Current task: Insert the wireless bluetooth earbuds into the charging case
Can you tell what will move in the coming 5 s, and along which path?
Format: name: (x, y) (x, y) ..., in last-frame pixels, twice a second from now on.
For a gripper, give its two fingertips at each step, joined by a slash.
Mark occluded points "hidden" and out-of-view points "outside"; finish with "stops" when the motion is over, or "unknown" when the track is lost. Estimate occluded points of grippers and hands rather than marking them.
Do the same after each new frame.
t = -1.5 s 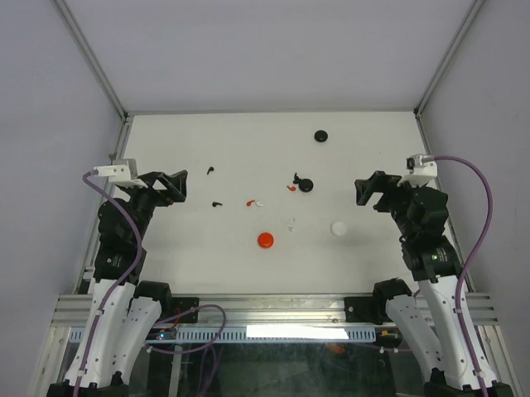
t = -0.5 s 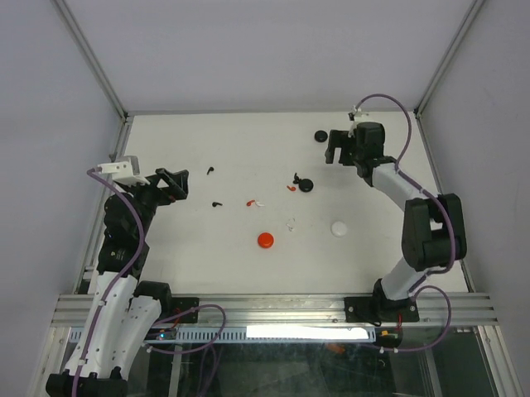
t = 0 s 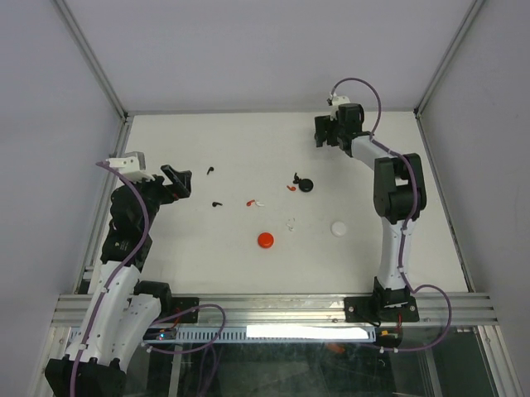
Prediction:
black round charging case: (320, 136) (320, 139) (319, 142) (312, 151) (295, 169) (275, 191) (268, 193) (268, 192) (268, 194) (267, 193) (262, 191)
robot's left gripper: (161, 177)/(189, 171) (163, 178)/(190, 172) (164, 179)/(191, 173) (176, 179)/(200, 174) (197, 185)/(213, 175) (227, 188)/(238, 178) (252, 196)/(262, 189) (259, 197)/(266, 192) (264, 195)/(268, 192) (264, 194)/(267, 193) (259, 186)/(263, 187)
robot's right gripper: (318, 139)/(340, 135) (313, 140)/(331, 135) (315, 139)/(326, 136) (309, 157)/(321, 153) (291, 169)/(304, 165) (269, 198)/(280, 190) (262, 198)/(273, 189) (261, 198)/(272, 190) (262, 199)/(272, 191) (261, 202)/(275, 190) (271, 196)/(290, 178)

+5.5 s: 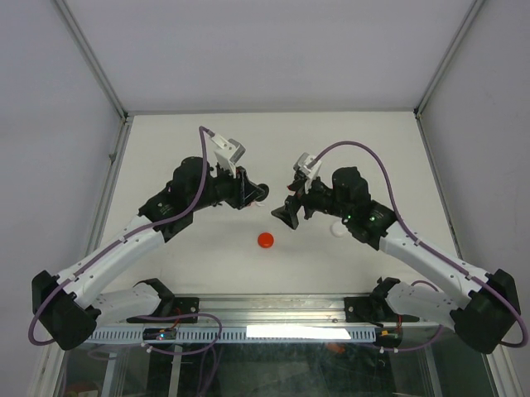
black round charging case: (262, 192) (271, 194) (269, 202) (268, 203) (267, 205) (267, 207) (267, 207) (271, 207) stops
robot's left gripper: (259, 188)/(263, 191) (270, 190)/(273, 195) (270, 197)/(272, 203) (270, 199)/(271, 204) (269, 199)/(271, 204) (269, 202)/(270, 208) (268, 201)/(270, 206) (259, 195)/(265, 207) (264, 192)/(270, 202) (267, 196)/(271, 204) (270, 200)/(271, 205)
robot's right gripper: (272, 211)/(288, 187) (277, 218)/(280, 193) (274, 214)/(273, 200) (272, 213)/(270, 202) (268, 211)/(267, 202) (268, 212)/(267, 206) (267, 211)/(266, 205) (271, 211)/(271, 205) stops

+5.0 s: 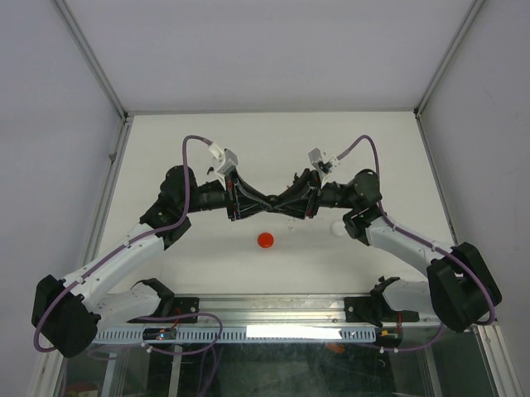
black round charging case: (272, 203) (272, 203) (272, 204) (272, 204) (272, 205) (271, 208) (273, 208) (283, 208) (289, 207) stops
robot's left gripper: (270, 200)/(271, 205) (270, 201)/(271, 205) (269, 200)/(271, 208) (268, 199)/(271, 208) (267, 196)/(271, 204) (263, 191)/(269, 199) (252, 188)/(266, 198) (217, 197)/(243, 192) (200, 205)/(223, 193) (207, 204)/(224, 197) (206, 207)/(220, 201)
robot's right gripper: (271, 207)/(271, 202) (271, 209)/(270, 202) (271, 210)/(271, 205) (271, 210)/(270, 205) (271, 212)/(270, 206) (271, 215)/(270, 210) (272, 215)/(272, 210) (281, 216)/(283, 211) (287, 214)/(289, 209) stops

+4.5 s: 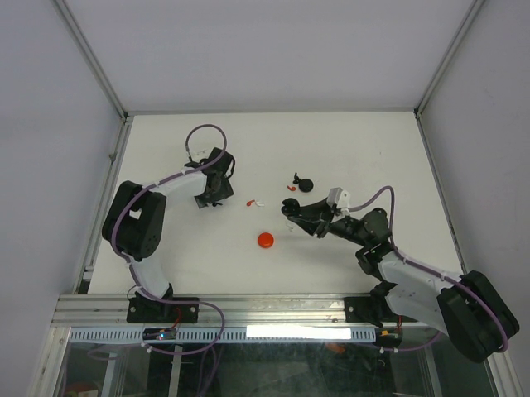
black round charging case: (291, 207) (291, 207) (291, 207) (291, 208) (291, 208) (291, 208) (291, 208) (291, 209) (290, 210) (284, 202) (276, 192)
black earbud: (217, 203) (215, 205) (213, 206) (212, 207) (212, 207) (212, 207) (212, 207) (212, 207) (216, 209) (226, 185) (249, 179)
robot's left gripper: (207, 205)/(224, 197) (206, 208)/(220, 202) (203, 213)/(215, 209) (206, 199)/(217, 198) (208, 204)/(215, 203) (208, 205)/(214, 204) (209, 205)/(215, 204) (210, 205)/(215, 204) (214, 208)/(217, 207) (223, 179)/(227, 178) (247, 172)/(249, 172)
robot's right gripper: (288, 214)/(290, 209) (288, 214)/(290, 209) (288, 215)/(290, 210) (288, 216)/(290, 210) (288, 216)/(290, 210) (288, 216)/(290, 210) (288, 216)/(290, 210) (288, 216)/(290, 211) (288, 217)/(290, 211) (281, 209)/(283, 204) (273, 198)/(275, 193)

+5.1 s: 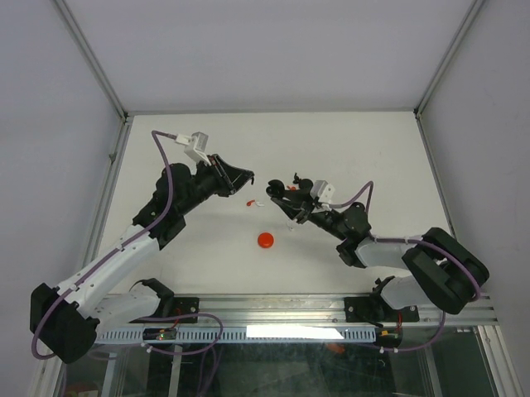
black earbud: (253, 178) (260, 179) (268, 180) (272, 180) hidden hidden hidden hidden hidden hidden hidden
robot's left gripper: (250, 172)/(252, 172) (262, 174)/(264, 175) (270, 175)/(272, 176) (270, 176)/(273, 176) (268, 178)/(271, 178) (270, 176)/(272, 176) (268, 174)/(270, 175) (269, 176)/(271, 177) (269, 176)/(271, 177) stops

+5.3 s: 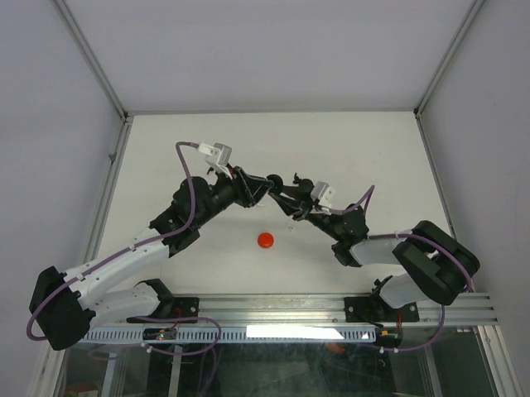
black round charging case: (275, 184) (274, 185) (274, 187) (272, 190) (268, 197) (268, 198) (270, 195) (270, 195) (272, 194) (285, 189) (293, 192)
robot's left gripper: (266, 179)/(272, 182) (269, 181)/(274, 183) (271, 183)/(275, 185) (271, 185)/(274, 187) (270, 187)/(273, 190) (270, 189)/(275, 193) (267, 186)/(276, 195) (272, 187)/(281, 197) (266, 181)/(278, 193) (237, 164)/(258, 168) (208, 165)/(227, 162)
robot's right gripper: (270, 189)/(273, 184) (269, 190)/(272, 185) (268, 194)/(271, 189) (268, 197)/(270, 192) (265, 204)/(265, 198) (265, 206)/(265, 200) (266, 202)/(267, 196) (266, 203)/(266, 198) (268, 202)/(269, 196) (282, 196)/(285, 191) (292, 199)/(295, 195)

